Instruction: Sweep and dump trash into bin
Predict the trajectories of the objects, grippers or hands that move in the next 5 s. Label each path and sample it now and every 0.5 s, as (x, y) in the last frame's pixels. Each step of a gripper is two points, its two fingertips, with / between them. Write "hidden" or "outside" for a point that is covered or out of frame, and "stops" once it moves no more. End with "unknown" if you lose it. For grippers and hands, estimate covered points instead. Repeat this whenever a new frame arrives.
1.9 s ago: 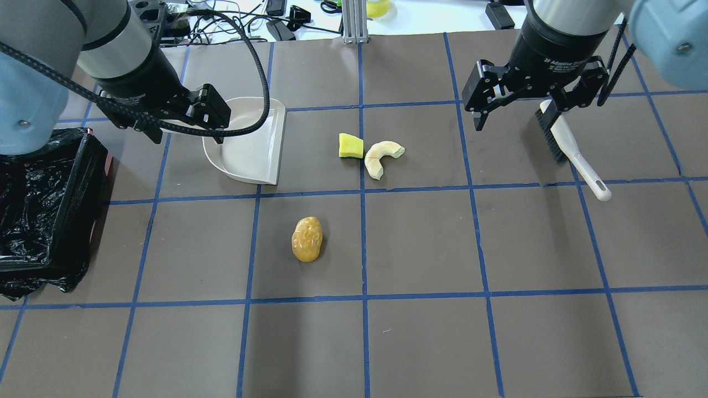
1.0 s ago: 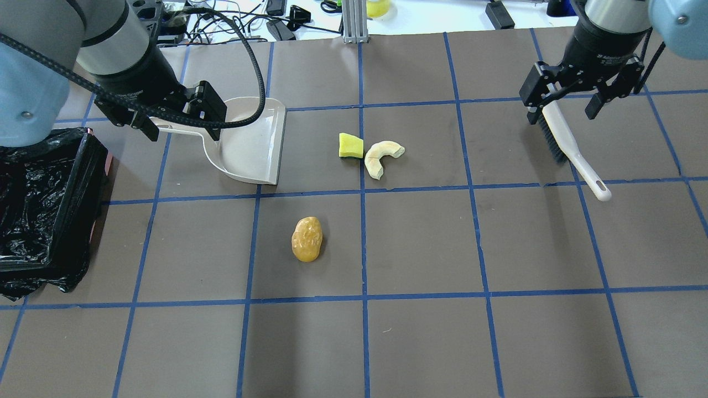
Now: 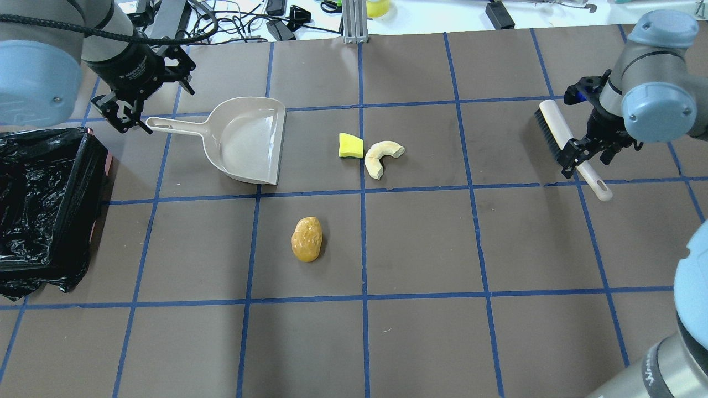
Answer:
white brush with black bristles: (570, 146) (570, 146) (570, 146) (569, 135) (554, 119) (492, 127) (442, 142) (425, 149) (408, 156) (394, 158) (381, 160)
robot's left gripper: (151, 131)/(189, 95) (145, 139)/(174, 102) (159, 130)/(182, 95) (164, 125)/(182, 90) (166, 126)/(181, 93) (167, 137)/(181, 104) (171, 141)/(182, 109) (172, 144)/(181, 112) (172, 143)/(179, 122) (173, 134)/(177, 123) (166, 134)/(170, 122)
robot's right gripper: (567, 175)/(603, 162) (573, 185)/(606, 174) (580, 182)/(601, 176) (585, 176)/(595, 174) (557, 151)/(569, 149) (473, 162)/(486, 162) (416, 182)/(428, 183) (398, 189)/(410, 190) (394, 191)/(406, 192) (381, 197)/(392, 198) (366, 194)/(378, 196)

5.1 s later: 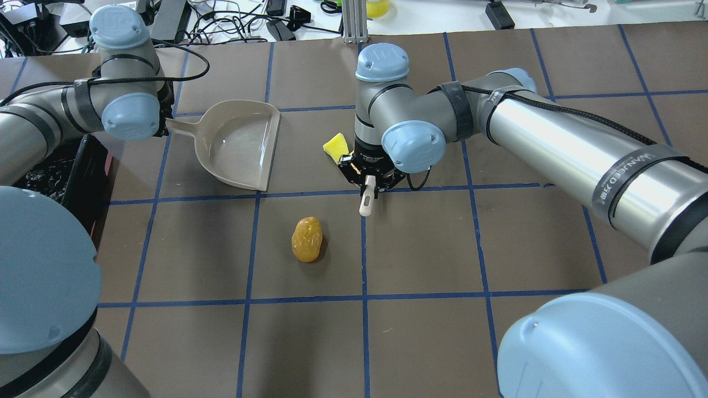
beige dustpan: (230, 140) (233, 142) (235, 143) (236, 143) (236, 143) (236, 143) (236, 143) (235, 144) (234, 158) (233, 171) (232, 184)
white brush with black bristles: (378, 160) (369, 160) (347, 157) (307, 153) (282, 145) (251, 137) (279, 146) (338, 179) (347, 218) (355, 256) (357, 275)
yellow and green sponge piece: (336, 147) (332, 148) (317, 148) (279, 152) (252, 159) (229, 164) (230, 165) (229, 164) (227, 177) (226, 191) (226, 204)
pale curved food piece: hidden hidden hidden hidden hidden (268, 163) (266, 163) (264, 164) (263, 177) (262, 191) (263, 205)
robot's left gripper: (165, 135)/(169, 123) (170, 138)/(174, 126) (172, 138)/(176, 127) (172, 138)/(176, 127) (173, 138)/(176, 127) (173, 138)/(176, 127) (173, 138)/(177, 127) (171, 135)/(175, 124) (170, 151)/(174, 139) (165, 168)/(169, 156) (161, 184)/(166, 171)
robot's right gripper: (365, 194)/(376, 196) (353, 194)/(364, 196) (325, 191)/(336, 193) (290, 187)/(301, 190) (260, 178)/(271, 181) (231, 169)/(243, 173) (258, 180)/(270, 184) (324, 216)/(337, 218) (357, 267)/(371, 270) (347, 303)/(361, 305) (339, 318)/(353, 320)

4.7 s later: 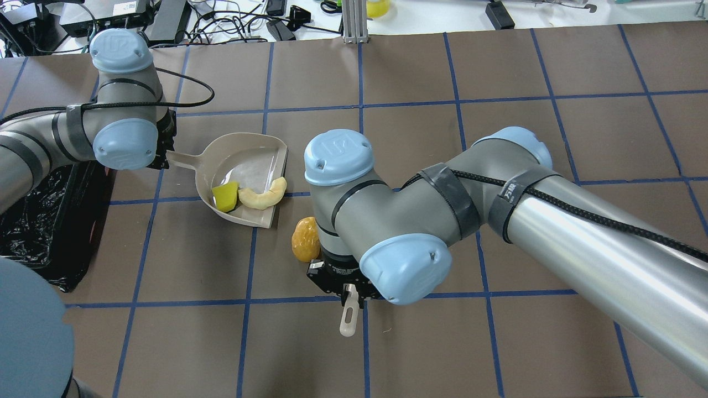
beige dustpan: (232, 176) (232, 188) (233, 201) (235, 208) stops
white brush with black bristles: (358, 270) (356, 277) (352, 285) (335, 285) (318, 275) (293, 247) (269, 226) (264, 219) (278, 221) (289, 215) (321, 195)
yellow and green sponge piece: (226, 196) (226, 209) (227, 222) (229, 230) (230, 231) (226, 221) (224, 220) (224, 221) (225, 222) (228, 222) (231, 222)
pale curved food piece: (262, 196) (263, 210) (263, 224) (263, 231) (263, 233) hidden hidden (229, 203) (232, 198) (236, 197) (239, 195)
robot's left gripper: (162, 172)/(167, 160) (161, 186)/(166, 173) (164, 193)/(168, 180) (166, 203)/(170, 189) (167, 204)/(172, 191) (168, 203)/(172, 190) stops
robot's right gripper: (344, 310)/(358, 312) (338, 319)/(351, 322) (333, 322)/(346, 326) (323, 324)/(336, 327) (303, 312)/(315, 316) (277, 283)/(289, 286) (252, 260)/(263, 264) (248, 254)/(259, 257) (266, 258)/(278, 259) (276, 258)/(287, 259) (311, 236)/(323, 236)

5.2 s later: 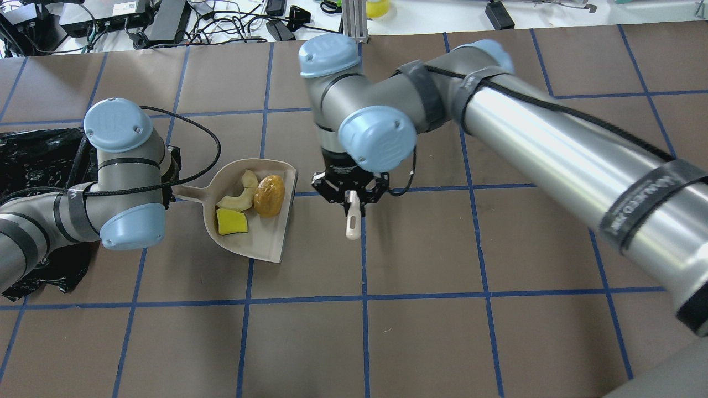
beige dustpan: (240, 207) (248, 191) (187, 186) (119, 183) (51, 180) (24, 183) (9, 179) (4, 168) (4, 161) (3, 157) (6, 150)
white brush with black bristles: (354, 174) (437, 140) (484, 138) (526, 140) (569, 141) (570, 142) (565, 143) stops
yellow and green sponge piece: (231, 222) (240, 207) (176, 201) (104, 196) (31, 191) hidden hidden hidden hidden (14, 247) (14, 249)
pale curved food piece: (240, 193) (248, 179) (187, 173) (118, 167) (49, 161) (21, 159) (10, 158) hidden hidden hidden hidden
golden-brown potato: (269, 196) (277, 180) (216, 174) (146, 170) (77, 165) (36, 176) (10, 180) (12, 187) (38, 210) (48, 238) (48, 241)
robot's left gripper: (173, 200)/(177, 186) (179, 179)/(183, 165) (140, 148)/(144, 134) (58, 143)/(65, 129) outside outside outside outside outside outside outside
robot's right gripper: (352, 213)/(365, 214) (462, 173)/(475, 172) (545, 156)/(557, 156) (580, 164)/(592, 163) (582, 177)/(593, 176) (577, 177)/(597, 175) (571, 173)/(604, 172) (576, 157)/(618, 154) (578, 127)/(627, 123) (523, 117)/(581, 114) (471, 137)/(534, 133)

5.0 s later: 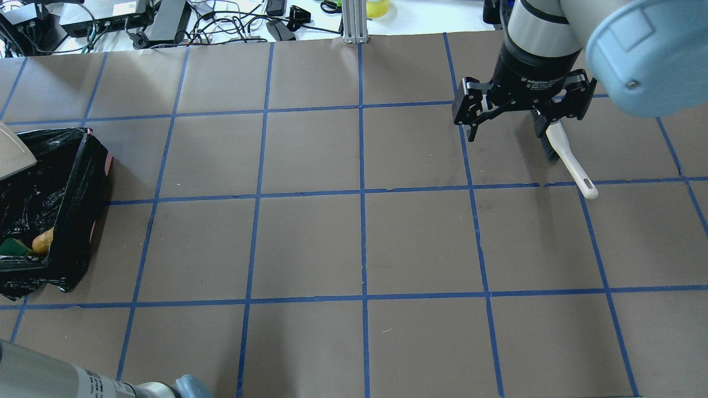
beige dustpan: (3, 151) (28, 136) (88, 133) (151, 130) (207, 129) (224, 133) (238, 136) stops
robot's left gripper: outside outside (20, 86)/(32, 73) (85, 110)/(92, 97) (139, 122)/(144, 110) (159, 131)/(164, 120) (178, 134)/(181, 123) (182, 132)/(185, 121) (184, 134)/(186, 123) (180, 132)/(183, 120) (180, 133)/(184, 117)
robot's right gripper: (472, 136)/(534, 133) (458, 136)/(520, 134) (456, 135)/(517, 134) (456, 135)/(518, 134) (456, 136)/(518, 135) (456, 136)/(518, 135) (462, 130)/(524, 129) (474, 128)/(537, 126) (481, 126)/(543, 122) stops

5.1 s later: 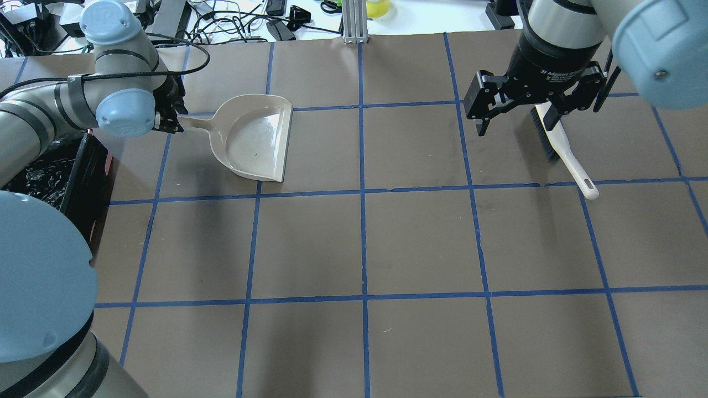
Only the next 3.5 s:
robot's left gripper: (180, 132)/(184, 115) (173, 111)/(182, 95) (148, 98)/(182, 76) (149, 99)/(189, 80) (172, 106)/(214, 89) (197, 127)/(244, 121) (182, 145)/(234, 147) (176, 139)/(232, 142)

